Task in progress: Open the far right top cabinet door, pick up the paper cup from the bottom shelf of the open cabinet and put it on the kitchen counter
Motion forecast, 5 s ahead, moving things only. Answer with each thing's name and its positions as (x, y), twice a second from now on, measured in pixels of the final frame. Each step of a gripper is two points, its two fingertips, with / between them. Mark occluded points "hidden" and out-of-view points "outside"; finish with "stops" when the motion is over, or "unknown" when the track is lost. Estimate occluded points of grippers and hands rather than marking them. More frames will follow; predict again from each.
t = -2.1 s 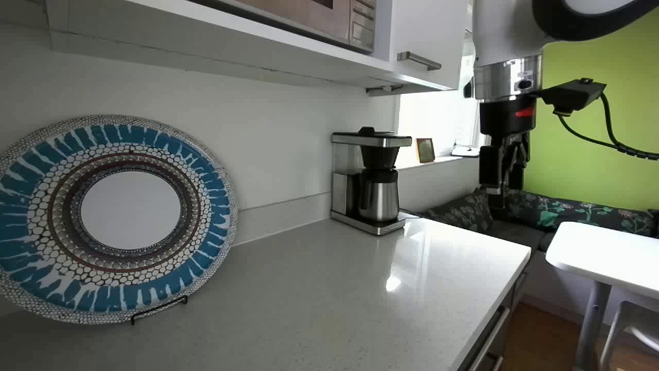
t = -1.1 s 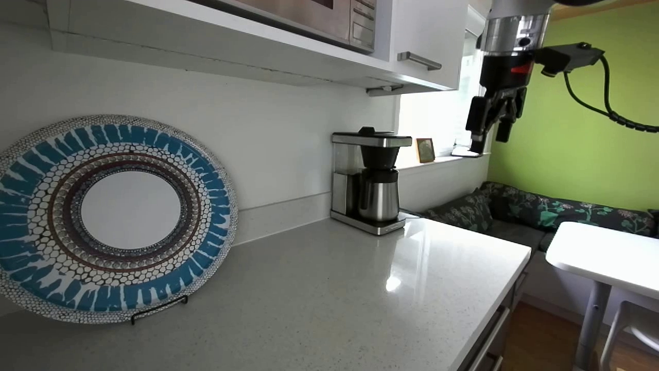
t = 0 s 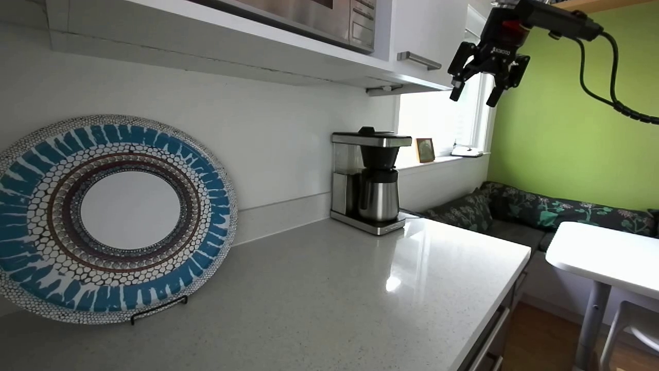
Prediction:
white cabinet door: (428, 40) (428, 40) (428, 40) (428, 40) (428, 40) (428, 40) (428, 40) (430, 40) (440, 40) (451, 39) (469, 39)
gripper: (488, 106)/(455, 101) (490, 96)/(455, 88) (498, 85)/(462, 73) (484, 68)/(451, 52) (458, 67)/(429, 47) (443, 73)/(415, 53) (438, 80)/(410, 60) (451, 78)/(421, 64) (472, 72)/(440, 64) (484, 71)/(455, 62) (504, 71)/(479, 62)

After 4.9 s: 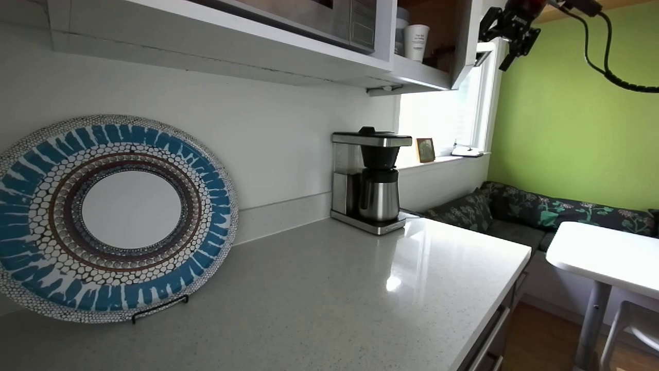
white cabinet door: (466, 39) (486, 38) (506, 38) (517, 38) (522, 38) stops
gripper: (501, 71)/(476, 62) (524, 73)/(499, 63) (557, 75)/(531, 64) (558, 76)/(534, 64) (563, 78)/(541, 65) (547, 83)/(526, 67) (531, 83)/(512, 64) (546, 70)/(526, 54) (593, 51)/(569, 41) (639, 27)/(611, 19) outside

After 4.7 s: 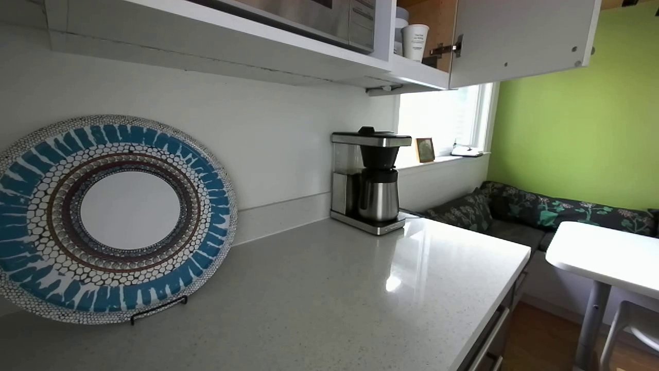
gripper: outside/(628, 8) outside outside (499, 14)/outside (469, 46)/(435, 31) (467, 45)/(433, 30) (464, 33)/(435, 17) (452, 32)/(424, 18) (441, 33)/(414, 19) (433, 39)/(411, 28) (426, 38)/(420, 35)

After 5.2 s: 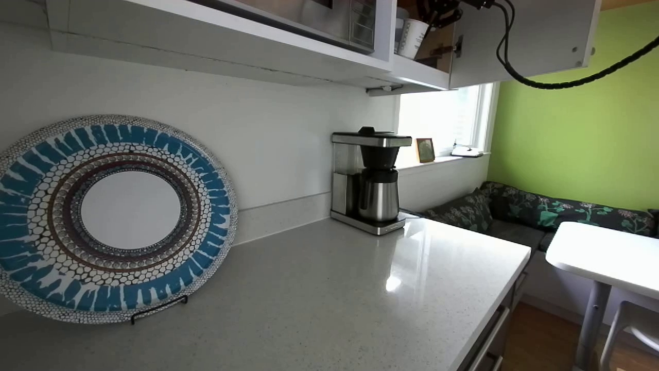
white paper cup: (412, 38) (415, 33) (427, 10) (436, 12) (442, 24) (443, 50) (436, 72) (429, 94) (423, 128) (420, 178) (425, 215)
gripper: (425, 36)/(424, 36) (428, 30)/(427, 29) (442, 5)/(441, 5) (450, 3)/(450, 2) (454, 15)/(454, 14) (452, 49)/(451, 49) (451, 60)/(451, 60) (438, 79)/(437, 78) (424, 117)/(424, 117) (421, 169)/(421, 169) (428, 204)/(427, 204)

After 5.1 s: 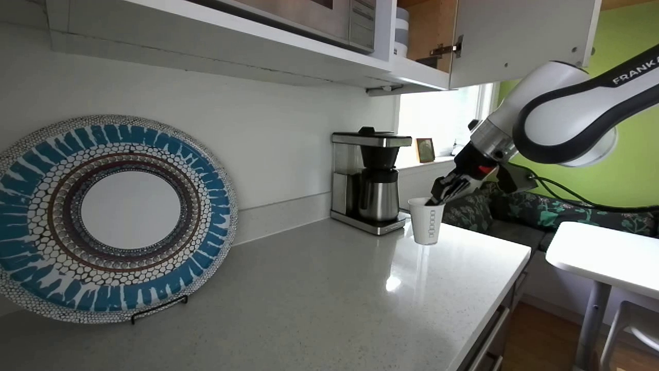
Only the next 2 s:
white paper cup: (426, 220) (423, 233) (420, 255) stops
gripper: (429, 208)/(428, 208) (427, 222)/(426, 222) (423, 246)/(422, 247) (421, 247)/(421, 247) (422, 229)/(410, 231)

